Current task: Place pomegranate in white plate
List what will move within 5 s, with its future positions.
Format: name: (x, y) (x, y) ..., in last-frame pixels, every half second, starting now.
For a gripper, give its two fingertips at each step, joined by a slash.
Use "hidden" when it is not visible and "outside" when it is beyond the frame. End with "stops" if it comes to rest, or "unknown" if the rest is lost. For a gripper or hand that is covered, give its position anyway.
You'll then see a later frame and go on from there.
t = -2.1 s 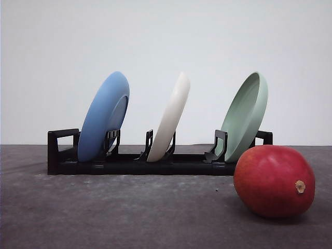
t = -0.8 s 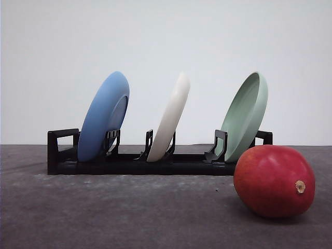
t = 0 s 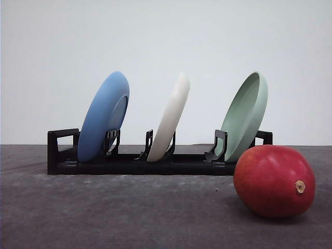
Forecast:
white plate: (169, 117) (169, 117) (169, 117) (169, 117) (169, 117) (169, 117) (168, 116) (163, 97) (156, 67) (133, 39) (107, 51)
robot's left gripper: outside outside/(7, 10) (55, 39)/(68, 28) (134, 62)/(152, 59) (170, 90)/(190, 90) (180, 110)/(199, 112) (190, 112)/(190, 112) (190, 91)/(190, 91) (178, 45)/(178, 45) (149, 1)/(149, 1) (122, 2)/(123, 2)

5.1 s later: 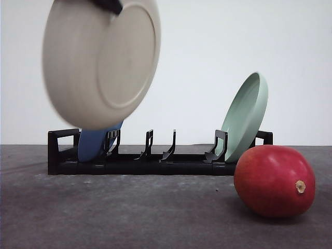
white plate: (102, 55) (99, 107) (117, 150) (122, 184) (120, 196) stops
red pomegranate: (274, 181) (274, 181) (274, 181) (274, 181) (274, 181) (274, 181) (274, 181) (274, 181) (274, 181) (274, 181) (240, 153)
robot's left gripper: (117, 15)/(117, 15) (98, 108)/(98, 108) (113, 177)/(112, 181) (110, 174)/(98, 202) (113, 115)/(121, 112) (33, 76)/(49, 71) outside/(17, 53) outside/(16, 49) stops
robot's right gripper: outside outside outside outside outside outside (322, 23)/outside (271, 67)/(296, 81) (241, 129)/(287, 139) (234, 185)/(282, 189) (238, 189)/(278, 194)

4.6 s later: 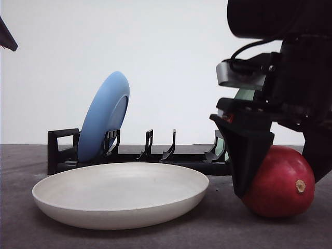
red pomegranate: (274, 181) (228, 144) (174, 135) (137, 156) (133, 166) (130, 169) stops
robot's left gripper: outside/(16, 49) outside/(16, 49) outside/(16, 49) outside/(16, 49) outside/(16, 49) outside/(16, 49) outside/(16, 49) outside/(16, 49) outside/(13, 54) outside outside
robot's right gripper: (238, 197)/(283, 199) (225, 170)/(263, 177) (141, 140)/(177, 148) (105, 169)/(142, 174) (103, 182)/(140, 186) (97, 183)/(144, 188) (92, 138)/(138, 148) (154, 103)/(190, 122) (245, 108)/(278, 126) (285, 107)/(287, 108) (285, 106)/(286, 107)

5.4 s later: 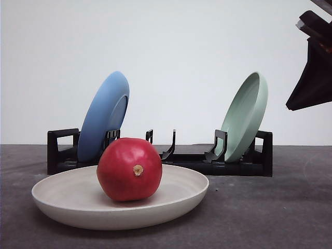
robot's right gripper: (285, 106)/(286, 107) (285, 106)/(286, 107) (285, 106)/(286, 106) (278, 92)/(279, 92) (308, 77)/(309, 77) outside outside stops

